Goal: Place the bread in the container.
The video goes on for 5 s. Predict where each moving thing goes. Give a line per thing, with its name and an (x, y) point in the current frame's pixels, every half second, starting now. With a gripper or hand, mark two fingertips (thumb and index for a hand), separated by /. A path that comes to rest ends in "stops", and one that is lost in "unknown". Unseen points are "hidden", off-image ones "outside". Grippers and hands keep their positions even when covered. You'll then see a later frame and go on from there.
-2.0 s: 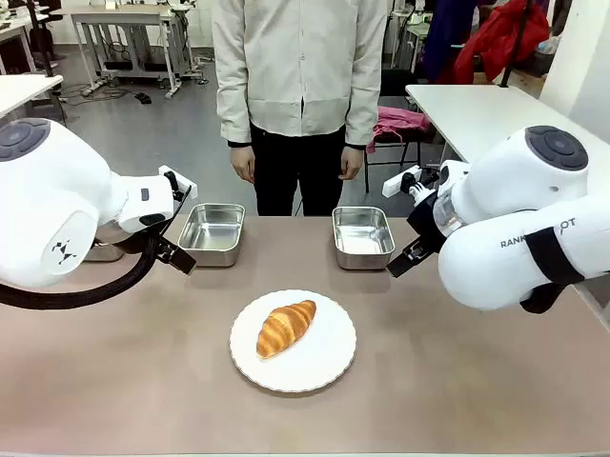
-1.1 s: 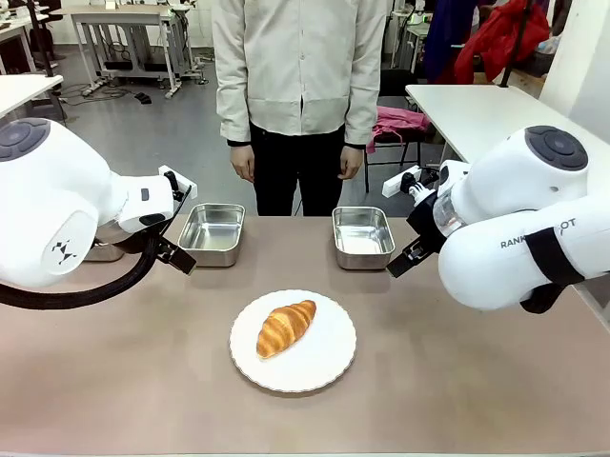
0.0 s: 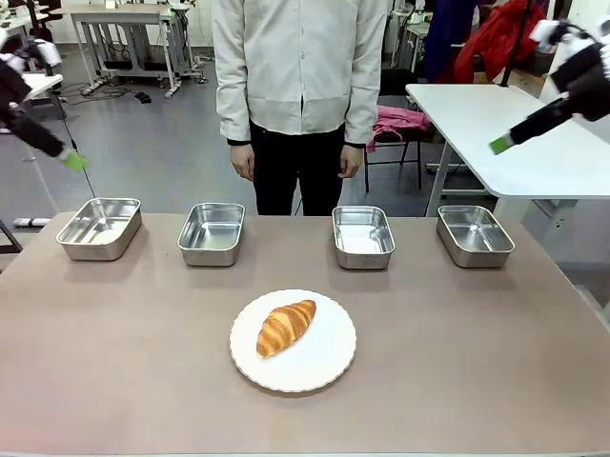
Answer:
robot's left gripper: (93, 170)/(75, 156) (44, 182)/(36, 165) (50, 175)/(41, 159) outside outside outside outside stops
robot's right gripper: (511, 144)/(487, 155) (536, 149)/(522, 157) (532, 148)/(516, 157) (574, 128)/(562, 136) (598, 124)/(588, 131) (604, 122)/(595, 129) (608, 121)/(599, 127) stops

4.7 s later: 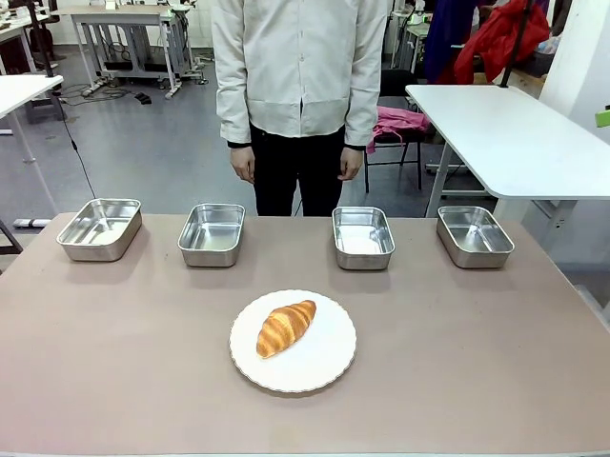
hand on the left: (253, 178)/(253, 184) (253, 178)/(253, 183) (253, 177)/(253, 183) (254, 177)/(253, 183) (234, 184)/(224, 193) (232, 187)/(220, 196) (233, 190)/(222, 200) stops
hand on the right: (342, 174)/(339, 179) (343, 173)/(339, 178) (343, 173)/(339, 177) (343, 172)/(339, 177) (347, 172)/(344, 176) (359, 173)/(355, 178) (372, 174)/(368, 180) (386, 176)/(381, 182) (372, 177)/(367, 183) (356, 175)/(353, 180) (349, 174)/(345, 179)
robot's left gripper: outside outside outside outside outside outside outside outside outside (136, 134)/(118, 130) (227, 210)/(201, 205)

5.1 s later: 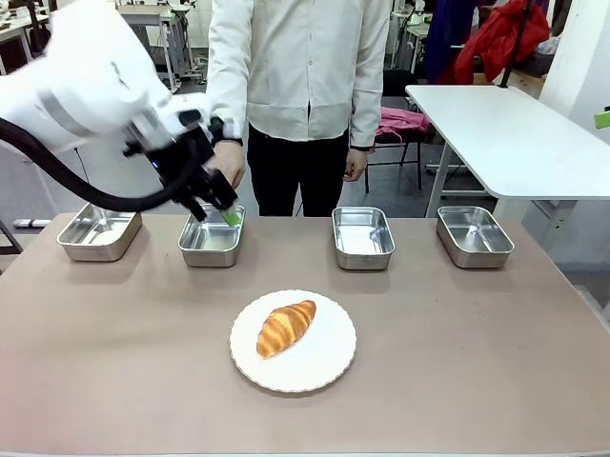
golden croissant: (285, 328) (285, 328) (285, 328) (285, 328) (285, 328) (285, 328) (285, 328) (285, 328) (285, 326) (285, 325) (254, 296)
robot's left gripper: (237, 225)/(208, 219) (245, 237)/(214, 231) (263, 249)/(232, 240) (296, 287)/(264, 273) (312, 307)/(278, 289) (307, 327)/(271, 308) (307, 338)/(273, 317) (303, 346)/(274, 326) (300, 341)/(280, 326) (300, 339)/(280, 326) (289, 289)/(267, 277)

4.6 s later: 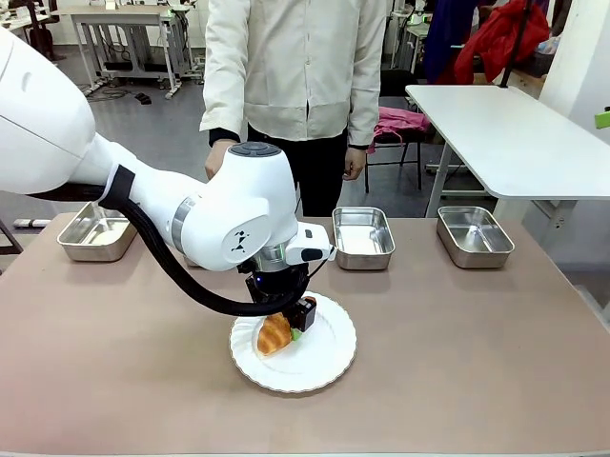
golden croissant: (285, 325) (246, 288) (207, 252) (178, 222) (190, 220) (200, 220) (214, 232) (210, 238) stops
hand on the left: (233, 189)/(224, 205) (233, 189)/(224, 205) (233, 189)/(224, 205) (233, 188)/(224, 206) (233, 188)/(225, 205) (234, 188)/(225, 205) (233, 188)/(225, 205) (233, 188)/(225, 205) (239, 189)/(229, 198) (244, 185)/(237, 192) (248, 179)/(246, 186)
robot's left gripper: (300, 338)/(280, 325) (279, 270)/(256, 259) (215, 223)/(190, 217) (198, 229)/(175, 225) (212, 223)/(192, 220) (220, 223)/(197, 220) (226, 221)/(191, 218) (226, 222)/(191, 219) (226, 222)/(191, 219) (240, 225)/(201, 218) (235, 275)/(190, 265)

